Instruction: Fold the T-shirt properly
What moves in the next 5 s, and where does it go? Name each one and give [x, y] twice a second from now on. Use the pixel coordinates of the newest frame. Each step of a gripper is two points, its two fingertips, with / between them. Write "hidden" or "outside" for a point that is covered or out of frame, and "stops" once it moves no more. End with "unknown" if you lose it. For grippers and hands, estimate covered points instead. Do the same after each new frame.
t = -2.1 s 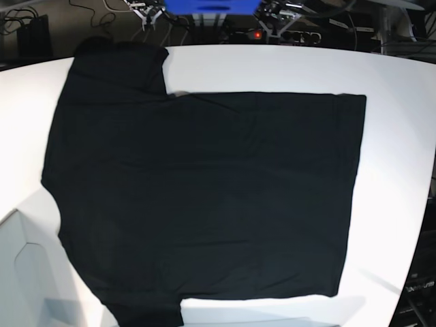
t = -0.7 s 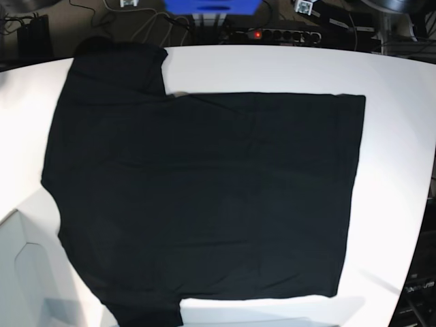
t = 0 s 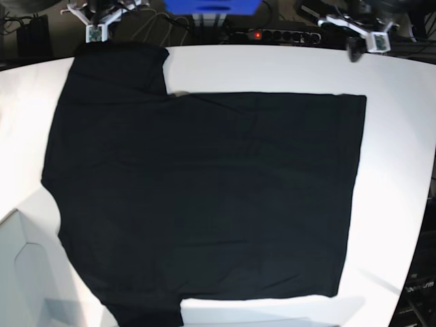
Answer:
robot's left gripper: [349, 57]/[349, 57] [374, 92]/[349, 93] [378, 98]/[356, 102] [371, 100]/[351, 107] [356, 103]/[351, 105] [354, 102]/[354, 102] [354, 102]/[354, 102] [355, 102]/[354, 102] [360, 99]/[359, 100] [362, 105]/[361, 105] [365, 123]/[364, 124]
robot's right gripper: [111, 35]/[110, 35] [117, 66]/[100, 67] [116, 82]/[99, 83] [115, 84]/[97, 85] [106, 86]/[87, 86] [85, 89]/[63, 88] [86, 85]/[65, 86] [90, 84]/[69, 84] [89, 87]/[87, 88] [70, 104]/[68, 104] [65, 140]/[64, 140]

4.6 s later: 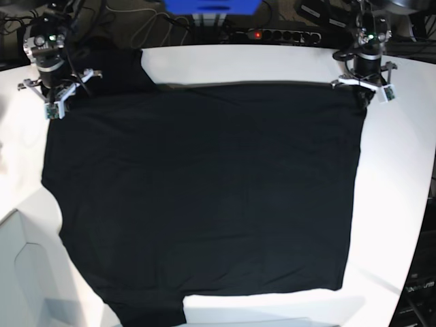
black T-shirt: [193, 183] [192, 184] [192, 185] [192, 185] [192, 185] [193, 187] [199, 208] [202, 218] [202, 223] stops
robot's left gripper: [361, 104]/[360, 104] [366, 130]/[365, 131] [364, 121]/[363, 122] [364, 122]/[363, 122] [364, 122]/[363, 122] [364, 122]/[363, 123] [368, 147]/[367, 148] [365, 182]/[364, 182] [365, 192]/[365, 193] [365, 192]/[364, 193] [373, 188]/[356, 198]
robot's right gripper: [69, 107]/[68, 108] [64, 147]/[62, 147] [70, 117]/[58, 119] [82, 114]/[61, 118] [81, 110]/[61, 114] [68, 120]/[67, 120] [61, 169]/[60, 169] [68, 215]/[67, 215] [85, 229]/[84, 229] [92, 239]/[91, 239] [98, 237]/[84, 239]

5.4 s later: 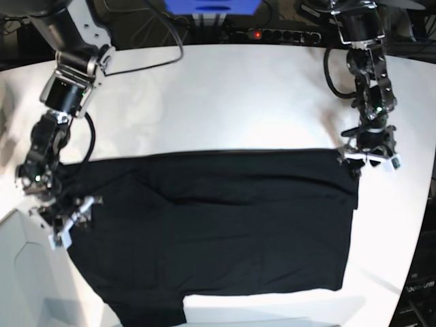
black T-shirt: [202, 223] [202, 223] [202, 223] [202, 223] [199, 214] [200, 228] [201, 237] [193, 196] [190, 173] [190, 161] [191, 148]
robot's left gripper: [371, 170]/[354, 180] [366, 156]/[349, 166] [363, 158]/[346, 168] [349, 162]/[348, 163] [355, 152]/[354, 152] [373, 185]/[372, 186] [374, 194]/[373, 194] [358, 136]/[357, 137] [352, 107]/[351, 108] [357, 79]/[356, 80] [357, 72]/[356, 73]
robot's right gripper: [92, 228]/[73, 231] [76, 202]/[57, 204] [66, 179]/[49, 180] [64, 177]/[47, 177] [50, 161]/[48, 162] [36, 206]/[34, 207] [41, 213]/[38, 213] [42, 151]/[40, 152] [40, 112]/[38, 112] [36, 88]/[34, 89] [40, 84]/[34, 85]

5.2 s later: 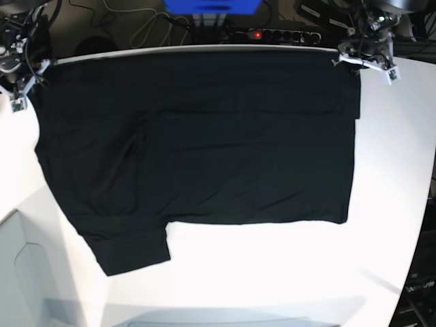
black T-shirt: [191, 143] [191, 143] [191, 143] [191, 143] [191, 143] [191, 143] [191, 141] [192, 139] [192, 133] [191, 114] [190, 107]
robot's left gripper: [362, 68]/[351, 73] [400, 105]/[380, 119] [388, 179]/[367, 193] [363, 206]/[339, 218] [353, 209]/[328, 217] [339, 213]/[335, 214] [337, 213]/[336, 213] [335, 213]/[334, 214] [352, 191]/[351, 192] [358, 148]/[357, 149] [368, 128]/[368, 128]
robot's right gripper: [36, 89]/[21, 92] [50, 161]/[34, 165] [75, 239]/[60, 238] [79, 228]/[63, 226] [85, 224]/[70, 222] [84, 227]/[69, 225] [78, 220]/[73, 219] [71, 234]/[70, 234] [54, 214]/[52, 214] [57, 173]/[55, 174] [57, 151]/[55, 151]

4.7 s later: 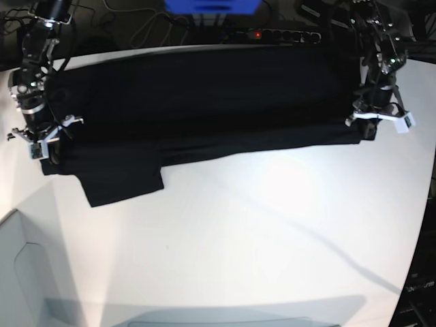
robot's left gripper: [367, 136]/[366, 137] [365, 123]/[364, 123] [358, 104]/[358, 104] [361, 99]/[349, 109] [363, 96]/[346, 109] [363, 103]/[347, 116] [359, 114]/[343, 127] [360, 113]/[344, 126] [365, 112]/[348, 123] [366, 102]/[347, 112] [371, 97]/[353, 109]
robot's right gripper: [58, 163]/[56, 163] [58, 147]/[56, 147] [59, 140]/[57, 140] [46, 154]/[34, 156] [87, 185]/[68, 189] [102, 188]/[88, 190] [86, 199]/[84, 199] [63, 147]/[61, 148] [60, 128]/[59, 128] [62, 118]/[43, 120] [87, 120]/[68, 121]

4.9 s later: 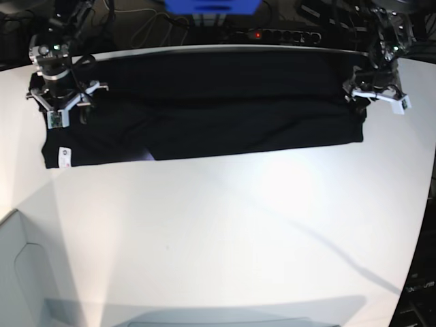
black T-shirt: [196, 107] [196, 107] [196, 107] [197, 112] [170, 112] [159, 112] [154, 112] [148, 112] stops
robot's left gripper: [372, 98]/[354, 110] [372, 93]/[355, 105] [354, 99]/[352, 100] [360, 123]/[358, 124] [265, 124]/[263, 124] [208, 133]/[206, 132] [169, 127]/[167, 126] [162, 138]/[159, 137] [155, 134]/[152, 133] [184, 143]/[165, 134] [182, 122]/[168, 113]

